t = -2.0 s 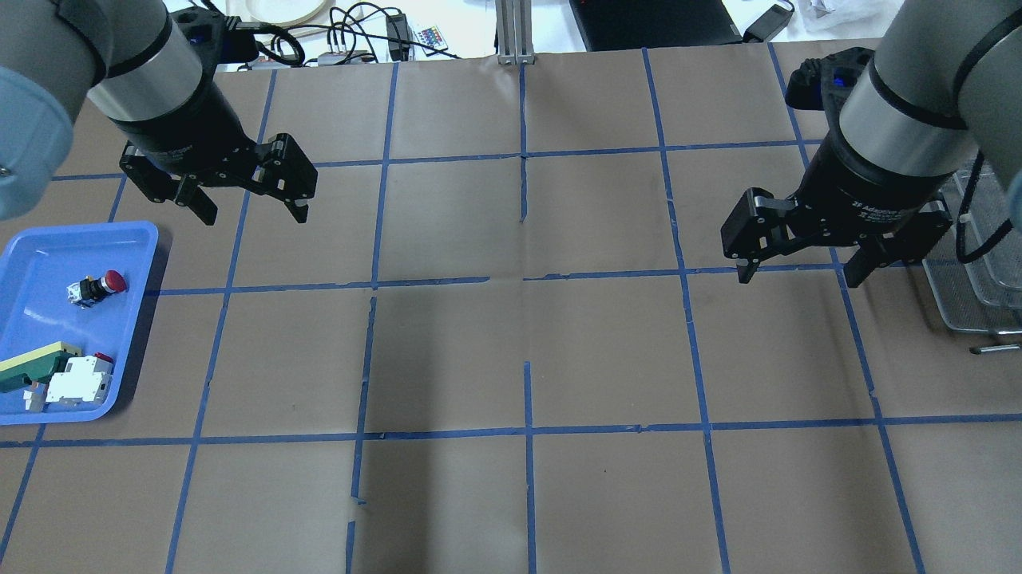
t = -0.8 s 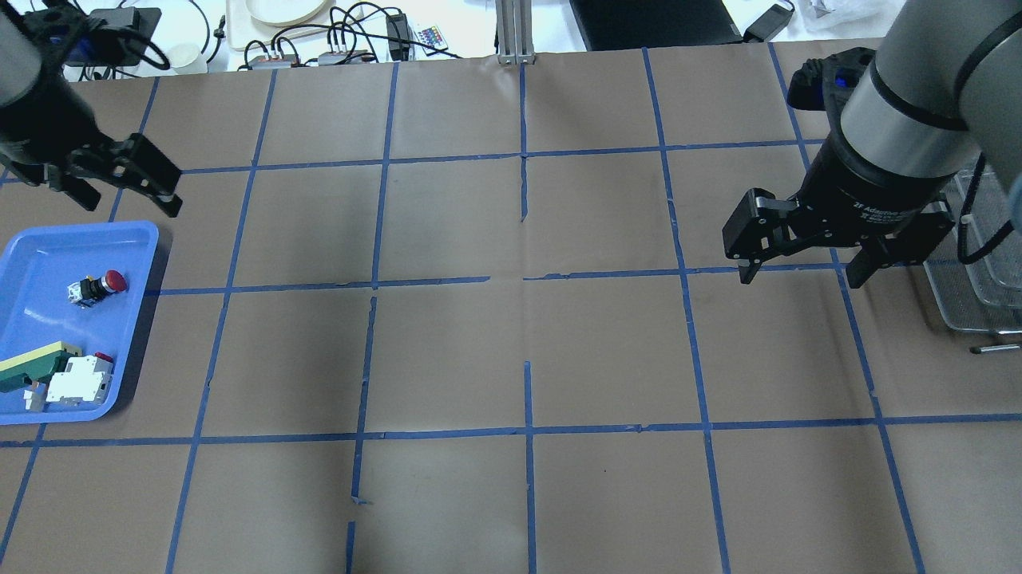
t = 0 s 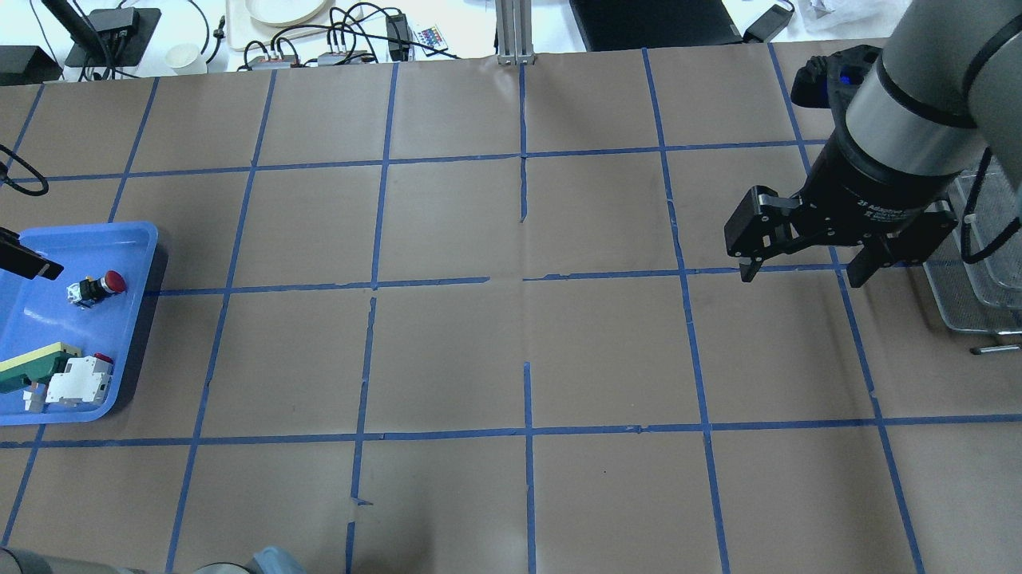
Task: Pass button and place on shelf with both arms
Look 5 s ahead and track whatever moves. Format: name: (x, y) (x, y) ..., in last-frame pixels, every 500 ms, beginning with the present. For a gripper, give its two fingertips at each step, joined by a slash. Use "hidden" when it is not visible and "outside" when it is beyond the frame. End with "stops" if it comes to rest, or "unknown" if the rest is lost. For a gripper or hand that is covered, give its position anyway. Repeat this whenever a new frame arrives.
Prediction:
red push button: (96, 287) (96, 287) (96, 287) (96, 287) (96, 287) (96, 287) (99, 282) (112, 247) (196, 214) (345, 204) (431, 198)
robot's left gripper: (14, 243)/(56, 271) (27, 244)/(61, 279) (48, 259)/(74, 296) (51, 271)/(74, 309) (67, 273)/(86, 310) (74, 278)/(90, 312) (80, 285)/(89, 303) (84, 257)/(94, 274) (177, 209)/(184, 230) (337, 199)/(341, 225) (413, 194)/(418, 222)
robot's right gripper: (751, 272)/(850, 278) (751, 271)/(850, 278) (760, 262)/(860, 281) (741, 250)/(833, 294) (709, 247)/(786, 312) (694, 251)/(764, 320) (690, 237)/(753, 310) (676, 215)/(731, 294) (691, 196)/(741, 278) (652, 162)/(686, 248) (629, 133)/(647, 217)

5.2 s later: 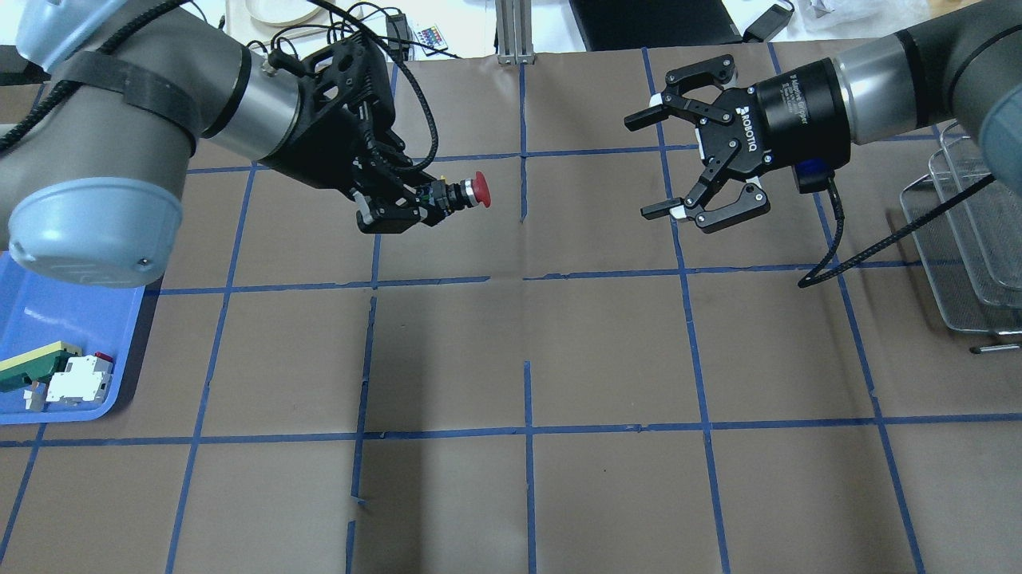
red push button: (453, 196) (494, 195) (514, 203) (516, 205) (516, 207) (516, 207) (515, 208) (514, 209) (515, 211) (516, 213) (530, 209)
robot's left gripper: (434, 191)/(440, 219) (473, 190)/(483, 218) (492, 200)/(503, 228) (494, 203)/(505, 231) (494, 204)/(505, 231) (493, 203)/(505, 231) (493, 203)/(505, 230) (493, 202)/(504, 230) (492, 202)/(504, 230) (490, 201)/(503, 231) (476, 182)/(502, 246)
robot's right gripper: (630, 128)/(644, 209) (619, 109)/(623, 184) (577, 130)/(582, 205) (559, 157)/(567, 231) (555, 175)/(566, 245) (552, 180)/(563, 249) (534, 183)/(546, 252) (530, 189)/(543, 256) (531, 199)/(540, 245) (531, 203)/(537, 238) (537, 198)/(542, 229)

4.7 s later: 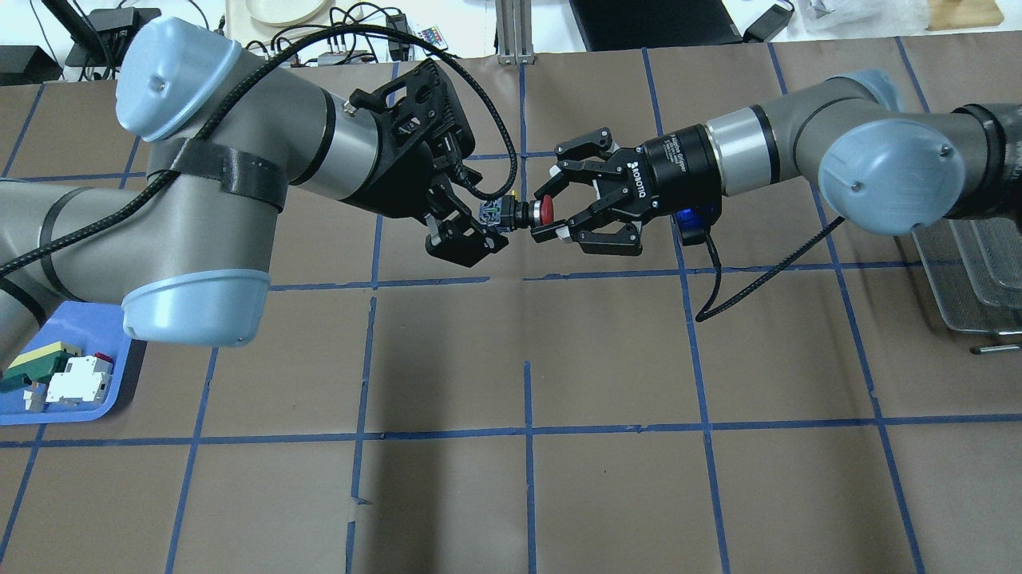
red push button: (517, 214) (557, 202) (675, 182) (872, 178) (996, 175) hidden hidden hidden hidden (1019, 193) hidden
robot's left gripper: (482, 188)/(504, 242) (472, 180)/(498, 243) (388, 167)/(421, 220) (316, 178)/(364, 213) (269, 146)/(328, 167) (239, 171)/(310, 175) (221, 208)/(297, 204) (220, 199)/(297, 191) (231, 195)/(306, 188) stops
robot's right gripper: (532, 202)/(537, 234) (568, 192)/(574, 223) (685, 169)/(702, 198) (887, 173)/(925, 185) outside outside outside outside outside outside (985, 159)/outside

